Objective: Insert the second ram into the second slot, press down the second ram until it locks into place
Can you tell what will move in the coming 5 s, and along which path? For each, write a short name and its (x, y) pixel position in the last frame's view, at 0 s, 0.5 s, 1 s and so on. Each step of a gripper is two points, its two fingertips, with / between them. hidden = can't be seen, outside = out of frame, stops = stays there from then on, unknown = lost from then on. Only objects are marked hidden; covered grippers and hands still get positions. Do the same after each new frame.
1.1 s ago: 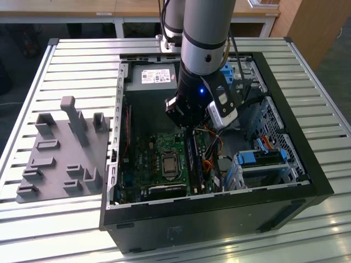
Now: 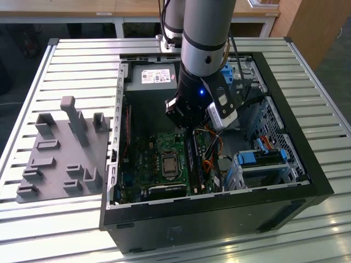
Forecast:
RAM stick: (189, 141) (189, 142) (189, 143) (189, 143) (189, 144) (189, 147) (190, 150) (190, 152) (190, 153) stops
gripper: (187, 151)/(185, 151) (187, 151)/(185, 151) (187, 151)/(185, 151) (187, 151)/(185, 151) (187, 152)/(185, 152) (187, 154)/(186, 154) (188, 157)/(186, 157) (188, 159)/(186, 159) (188, 160)/(186, 160) stops

